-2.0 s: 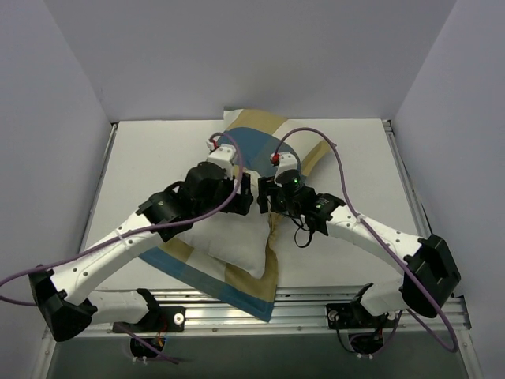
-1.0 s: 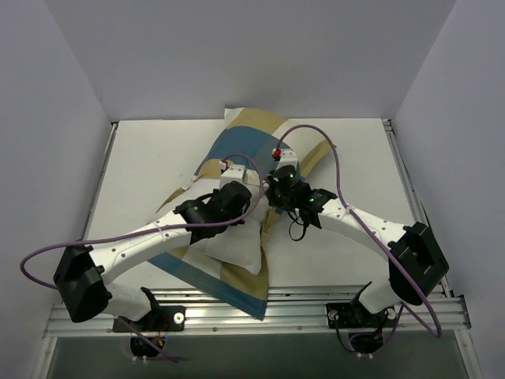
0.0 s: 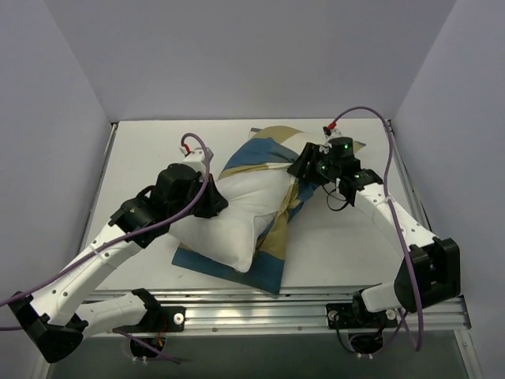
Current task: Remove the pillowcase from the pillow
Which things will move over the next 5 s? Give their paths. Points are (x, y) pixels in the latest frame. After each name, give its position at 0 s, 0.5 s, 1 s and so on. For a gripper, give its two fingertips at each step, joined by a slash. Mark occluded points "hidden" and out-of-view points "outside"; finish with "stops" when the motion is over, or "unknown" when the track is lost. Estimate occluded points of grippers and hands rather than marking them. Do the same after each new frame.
white pillow: (256, 188) (263, 168) (263, 165) (252, 163) (247, 161) (243, 160) (240, 160) (238, 158) (238, 156) (258, 177) (267, 178)
blue, tan and white pillowcase: (265, 199) (278, 183) (279, 179) (266, 165) (261, 161) (259, 160) (256, 160) (255, 158) (261, 155) (290, 162) (302, 162)
robot's left gripper: (225, 203)/(225, 203) (249, 158)/(249, 158) (253, 164)/(253, 164) (217, 183)/(243, 193) (232, 197)/(257, 217) (234, 196)/(259, 216) (229, 194)/(252, 217) (235, 194)/(235, 194) (213, 190)/(213, 190) (198, 202)/(199, 202) (191, 203)/(192, 203)
robot's right gripper: (289, 169)/(299, 172) (294, 197)/(314, 196) (262, 224)/(279, 220) (262, 208)/(262, 208) (254, 203)/(254, 203) (249, 201)/(249, 201) (246, 198)/(246, 198) (246, 198)/(246, 198) (264, 178)/(264, 178) (319, 164)/(319, 164) (330, 167)/(330, 167)

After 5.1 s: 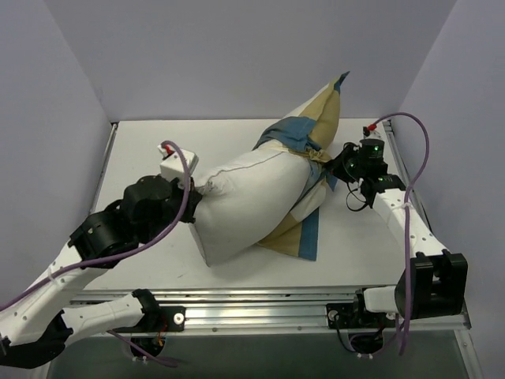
white pillow: (268, 178) (272, 141) (275, 189) (267, 200) (272, 204) (273, 204) (265, 201) (259, 211) (260, 212) (259, 207) (254, 210)
blue, tan and white pillowcase: (304, 162) (303, 150) (296, 172) (308, 170) (309, 167) (308, 167) (308, 167) (308, 179) (310, 183) (321, 191) (320, 191)
robot's left gripper: (199, 194)/(199, 194) (240, 145)/(240, 145) (212, 228)/(232, 250) (212, 179)/(239, 181) (217, 195)/(241, 197) (234, 203)/(235, 203) (232, 185)/(232, 185) (228, 188)/(228, 189) (226, 192)/(226, 192) (212, 185)/(213, 185) (200, 194)/(200, 194)
robot's right gripper: (325, 165)/(325, 165) (300, 154)/(315, 158) (311, 159)/(332, 162) (294, 184)/(316, 185) (296, 208)/(315, 213) (293, 207)/(312, 212) (261, 179)/(283, 175) (245, 171)/(261, 165) (261, 171)/(261, 171) (328, 158)/(328, 158) (331, 159)/(331, 159)

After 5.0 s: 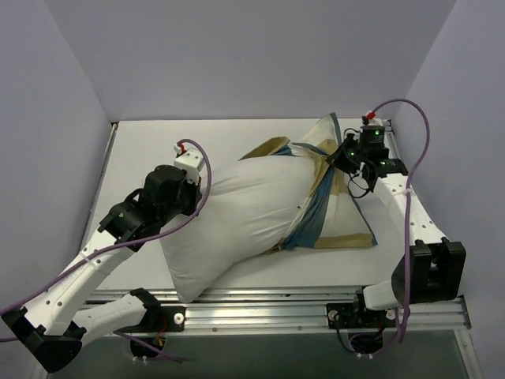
white pillow: (253, 210) (242, 212) (235, 209) (237, 209) (237, 206) (234, 207) (227, 211) (231, 211) (205, 209) (169, 187) (166, 198)
blue, tan and white pillowcase: (320, 191) (306, 193) (302, 192) (301, 192) (300, 185) (295, 181) (287, 179) (316, 181) (356, 188) (361, 155) (320, 178)
robot's left gripper: (198, 195)/(199, 195) (226, 173)/(250, 197) (242, 212)/(255, 239) (245, 220)/(255, 231) (250, 213)/(250, 213) (247, 211)/(247, 212) (231, 207)/(232, 207) (214, 200)/(214, 201) (174, 196)/(174, 196) (158, 162)/(159, 162) (158, 168)/(169, 168)
robot's right gripper: (327, 159)/(327, 159) (303, 154)/(323, 159) (304, 186)/(328, 191) (297, 199)/(321, 202) (280, 216)/(302, 216) (264, 214)/(281, 214) (291, 196)/(291, 196) (349, 161)/(349, 161) (396, 123)/(396, 123) (377, 79)/(377, 79) (256, 206)/(258, 206)

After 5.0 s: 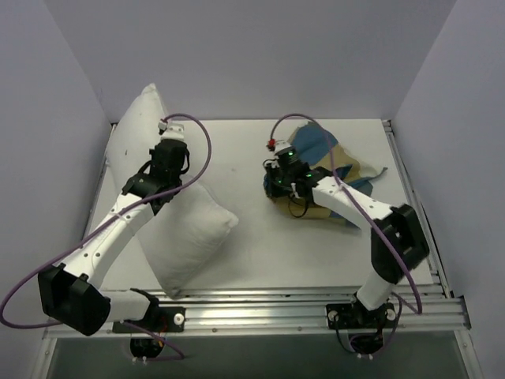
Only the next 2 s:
white pillow: (164, 197) (184, 200) (197, 197) stops
blue, tan and white pillowcase: (322, 175) (299, 199) stops
robot's left gripper: (161, 168)/(165, 168) (134, 165)/(168, 163) (96, 177)/(134, 173) (49, 230)/(88, 219) (55, 243)/(93, 230)
robot's right gripper: (265, 190)/(266, 190) (231, 193)/(254, 184) (309, 149)/(343, 151) (397, 187)/(430, 202) (414, 207)/(442, 222)

